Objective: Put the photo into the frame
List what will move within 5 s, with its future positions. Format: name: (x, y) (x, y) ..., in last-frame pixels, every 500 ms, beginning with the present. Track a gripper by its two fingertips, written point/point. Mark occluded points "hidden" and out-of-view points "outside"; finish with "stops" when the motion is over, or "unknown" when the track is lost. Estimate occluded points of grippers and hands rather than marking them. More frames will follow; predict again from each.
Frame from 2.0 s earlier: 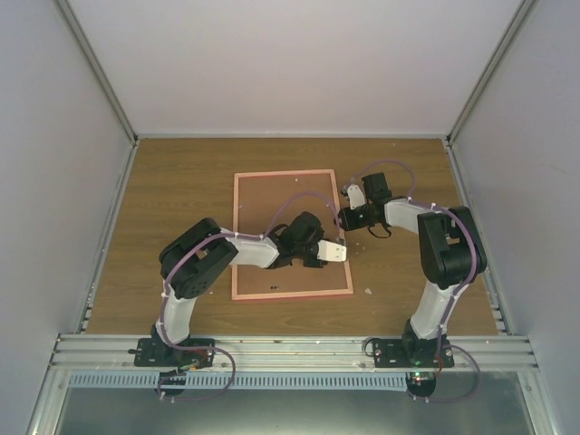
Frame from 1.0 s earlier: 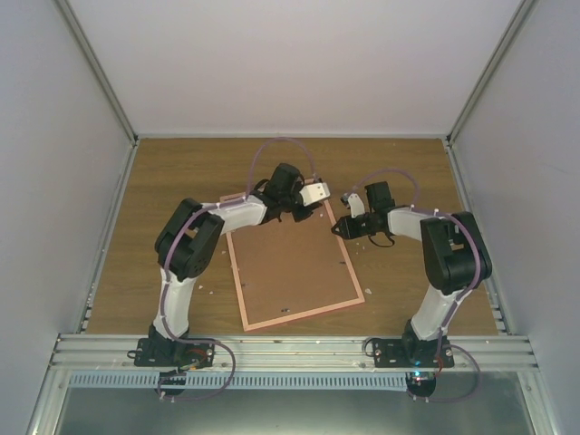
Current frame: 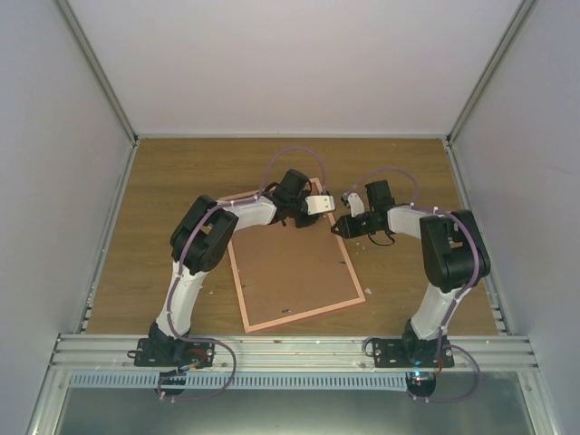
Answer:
pink wooden picture frame: (286, 248) (286, 248) (286, 248) (288, 249) (288, 249) (289, 249) (289, 249) (290, 249) (303, 243) stops
robot's left gripper: (322, 211)/(322, 215) (324, 211)/(324, 214) (321, 208)/(323, 212) (272, 178)/(279, 185) (272, 180)/(283, 192) (279, 179)/(289, 191) (278, 185)/(284, 194) (273, 187)/(276, 192) (265, 193)/(267, 197) (262, 193)/(266, 201) (265, 191)/(268, 196)
robot's right gripper: (333, 231)/(337, 230) (333, 231)/(337, 230) (333, 230)/(338, 229) (335, 230)/(339, 229) (335, 229)/(339, 229) (336, 229)/(340, 228) (337, 229)/(341, 228) (337, 227)/(341, 226) (337, 210)/(340, 209) stops

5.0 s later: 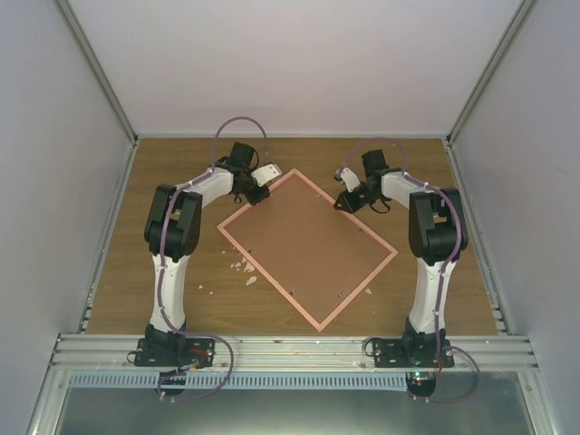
pink wooden picture frame: (305, 242) (302, 235) (298, 227) (295, 223) (299, 228) (307, 235) (316, 239) (324, 243) (328, 245) stops
robot's left gripper: (265, 191)/(269, 196) (264, 196)/(267, 200) (255, 214)/(261, 221) (235, 171)/(247, 179) (238, 189)/(247, 194) (247, 232)/(254, 238) (239, 232)/(247, 239) (242, 208)/(251, 214) (246, 217)/(256, 221) stops
robot's right gripper: (336, 207)/(339, 205) (336, 206)/(338, 204) (324, 191)/(329, 186) (327, 182)/(338, 174) (351, 216)/(359, 212) (363, 214)/(373, 209) (338, 202)/(347, 196) (302, 195)/(308, 186) (274, 218)/(276, 208) (270, 230)/(268, 218) (267, 234)/(264, 223)

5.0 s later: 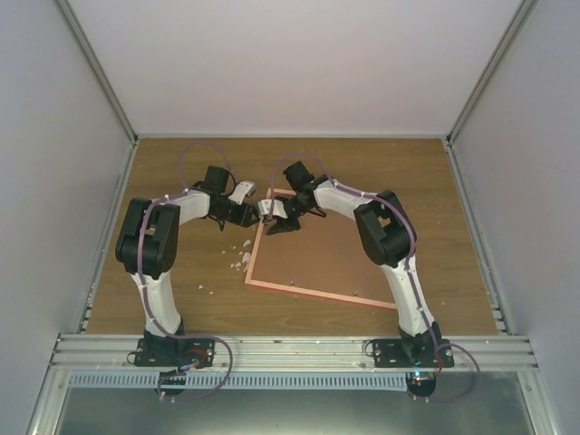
robot's left gripper: (250, 216)/(260, 220) (253, 215)/(262, 219) (253, 215)/(262, 218) (255, 215)/(264, 219) (257, 216)/(266, 219) (257, 216)/(266, 220) (259, 216)/(267, 220) (260, 216)/(268, 219) (261, 216)/(269, 219) (262, 216)/(270, 219) (251, 210)/(261, 214)
robot's right gripper: (267, 234)/(264, 223) (269, 233)/(267, 227) (273, 217)/(272, 211) (275, 221)/(276, 217) (274, 224)/(274, 221) (274, 224)/(275, 221) (273, 226)/(273, 223) (275, 227)/(274, 226) (275, 226)/(275, 225) (275, 224)/(275, 224) (282, 204)/(285, 193)

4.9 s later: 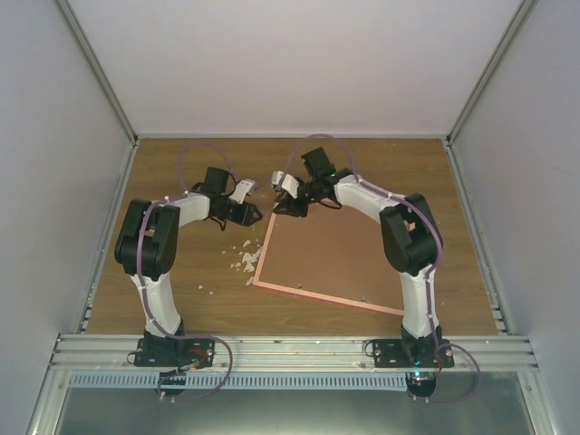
pink wooden picture frame: (338, 248) (338, 248) (328, 244) (318, 240) (305, 236) (300, 234) (285, 234) (269, 236) (266, 236) stops
robot's left gripper: (253, 213)/(262, 217) (270, 203)/(283, 214) (265, 206)/(278, 216) (257, 204)/(268, 212) (228, 196)/(242, 205) (312, 208)/(314, 224) (325, 242)/(323, 252) (328, 245)/(327, 252) (330, 249)/(329, 254) (331, 243)/(331, 245) (322, 234)/(323, 240)
robot's right gripper: (275, 211)/(277, 201) (361, 207)/(370, 200) (400, 236)/(412, 233) (385, 236)/(394, 236) (350, 213)/(357, 211) (371, 228)/(378, 229) (347, 231)/(349, 232) (341, 230)/(342, 231) (339, 230)/(339, 230) stops

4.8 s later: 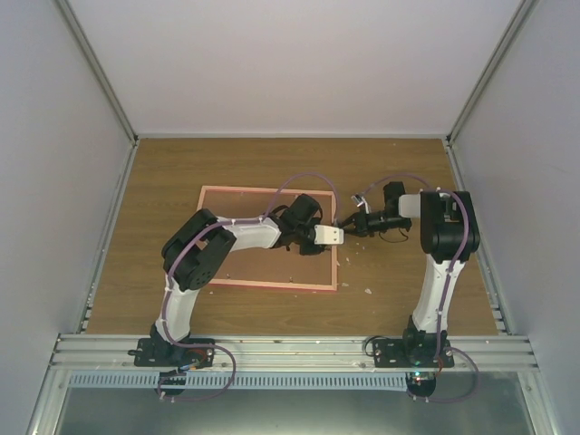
pink wooden picture frame: (264, 237) (263, 237) (265, 232) (268, 227) (271, 222) (274, 220) (276, 220) (279, 215) (283, 209) (296, 170) (321, 123)
robot's left gripper: (329, 240)/(329, 243) (288, 234)/(289, 252) (267, 271)/(264, 290) (274, 276)/(273, 284) (284, 265)/(284, 270) (288, 261)/(288, 265) (292, 259)/(292, 264) (292, 264)/(292, 268) (295, 239)/(295, 265) (223, 119)/(251, 141) (187, 110)/(219, 123)
robot's right gripper: (337, 230)/(337, 230) (340, 230)/(342, 231) (353, 211)/(359, 212) (360, 211)/(367, 213) (358, 217)/(365, 221) (350, 219)/(355, 229) (336, 222)/(337, 233) (337, 224)/(336, 229) (338, 219)/(338, 222) (352, 172)/(353, 174) (372, 127)/(377, 123)

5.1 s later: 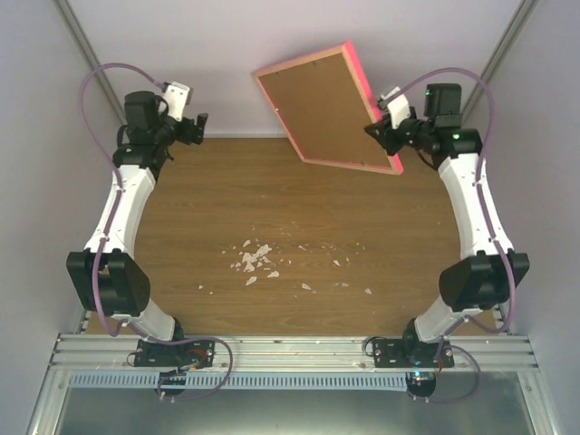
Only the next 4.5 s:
pink wooden picture frame: (328, 112) (271, 156) (283, 178) (283, 204) (283, 217) (283, 217) (283, 217) (283, 217) (282, 218) (275, 220)
robot's left gripper: (172, 103)/(205, 115) (154, 106)/(189, 119) (147, 124)/(184, 140) (156, 170)/(191, 185) (162, 181)/(195, 196) (177, 186)/(205, 197) (188, 197)/(208, 207) (199, 214)/(214, 219) (207, 212)/(219, 214) (220, 212)/(228, 212)
robot's right gripper: (365, 128)/(371, 123) (316, 173)/(319, 166) (309, 205)/(310, 198) (312, 252)/(312, 232) (293, 288)/(289, 253) (303, 215)/(310, 184) (340, 192)/(350, 185) (335, 198)/(344, 201) (326, 200)/(334, 203) (325, 211)/(328, 214)

